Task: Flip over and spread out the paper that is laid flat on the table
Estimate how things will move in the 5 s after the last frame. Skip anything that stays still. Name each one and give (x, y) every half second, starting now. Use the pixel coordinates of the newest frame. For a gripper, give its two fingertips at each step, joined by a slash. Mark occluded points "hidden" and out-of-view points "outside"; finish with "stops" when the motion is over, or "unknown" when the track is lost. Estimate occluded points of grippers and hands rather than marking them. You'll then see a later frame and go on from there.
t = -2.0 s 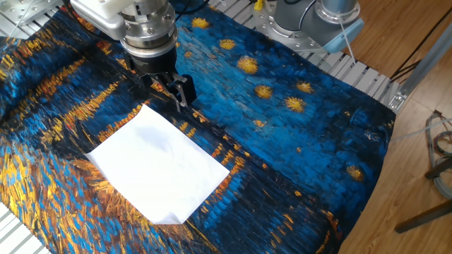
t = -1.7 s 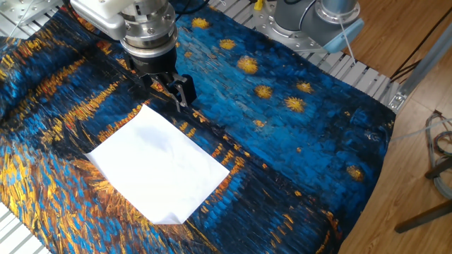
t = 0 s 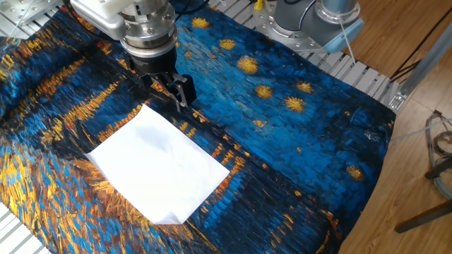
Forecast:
gripper: (181, 105)/(150, 85) (162, 108)/(162, 108) (159, 115)/(159, 114) (165, 116)/(165, 116) (179, 136)/(178, 136) (180, 156)/(179, 155) (176, 165)/(175, 165) (172, 168)/(172, 167) (170, 167)/(170, 167) (170, 167)/(169, 167) (176, 161)/(175, 161)

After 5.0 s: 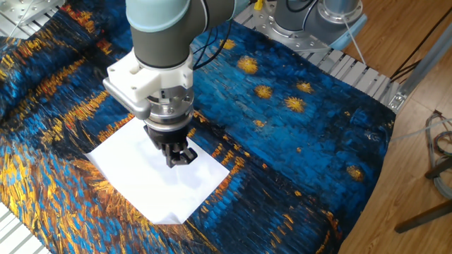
gripper: (173, 163)/(172, 163) (176, 157)/(175, 155) (186, 167)/(177, 159) (188, 190)/(176, 180) (188, 208)/(172, 195) (181, 208)/(173, 201) (182, 205)/(171, 196) (182, 209)/(170, 198) (178, 214)/(165, 203) (176, 222)/(163, 211) (173, 229)/(161, 218)

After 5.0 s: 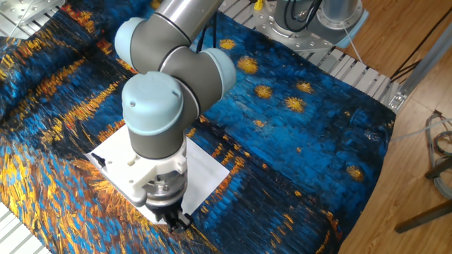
white sheet of paper: (157, 164) (157, 164) (154, 163) (136, 166) (131, 162) (127, 156) (125, 152) (122, 155) (117, 160) (113, 154) (99, 150)
gripper: (173, 229)/(161, 218) (171, 227)/(162, 218) (167, 221)/(163, 217) (163, 216)/(163, 216) (165, 204)/(164, 204) (167, 189)/(166, 189) (166, 176)/(166, 175) (160, 184)/(160, 184) (147, 195)/(147, 195) (147, 179)/(147, 179) (143, 140)/(142, 140)

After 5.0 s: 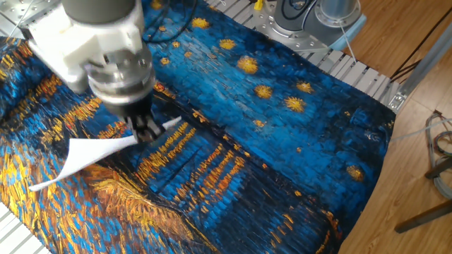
white sheet of paper: (99, 150) (97, 155) (86, 165) (75, 176) (79, 186) (89, 185) (106, 172) (119, 159) (124, 151) (138, 155) (169, 170)
gripper: (142, 136)/(141, 136) (140, 135)/(139, 134) (123, 143)/(123, 143) (116, 147)/(116, 147) (122, 151)/(122, 151) (130, 137)/(130, 137) (147, 107)/(147, 107) (158, 82)/(157, 82) (157, 69)/(157, 69) (177, 84)/(176, 84) (213, 107)/(212, 107)

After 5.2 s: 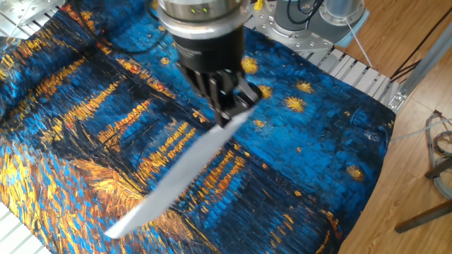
white sheet of paper: (181, 176) (199, 187) (204, 193) (192, 193) (179, 193) (170, 195) (165, 194) (163, 189) (169, 180) (188, 177) (221, 178)
gripper: (225, 115)/(225, 115) (252, 132)/(251, 132) (246, 133)/(245, 132) (206, 126)/(206, 126) (172, 118)/(171, 118) (158, 113)/(157, 113) (167, 114)/(166, 114) (190, 113)/(190, 113) (221, 113)/(221, 113) (241, 115)/(241, 115) (270, 134)/(270, 134)

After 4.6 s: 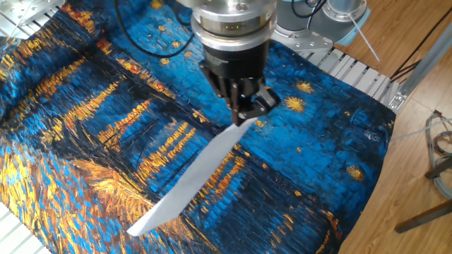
white sheet of paper: (193, 177) (228, 179) (225, 198) (191, 199) (181, 197) (168, 194) (159, 192) (156, 191) (151, 193) (144, 196) (145, 193)
gripper: (243, 116)/(242, 115) (273, 137)/(273, 136) (259, 144)/(258, 143) (204, 127)/(204, 127) (174, 120)/(174, 119) (151, 115)/(150, 115) (134, 115)/(134, 115) (133, 116)/(133, 116) (124, 119)/(123, 118) (112, 127)/(104, 126) (110, 136)/(97, 134)

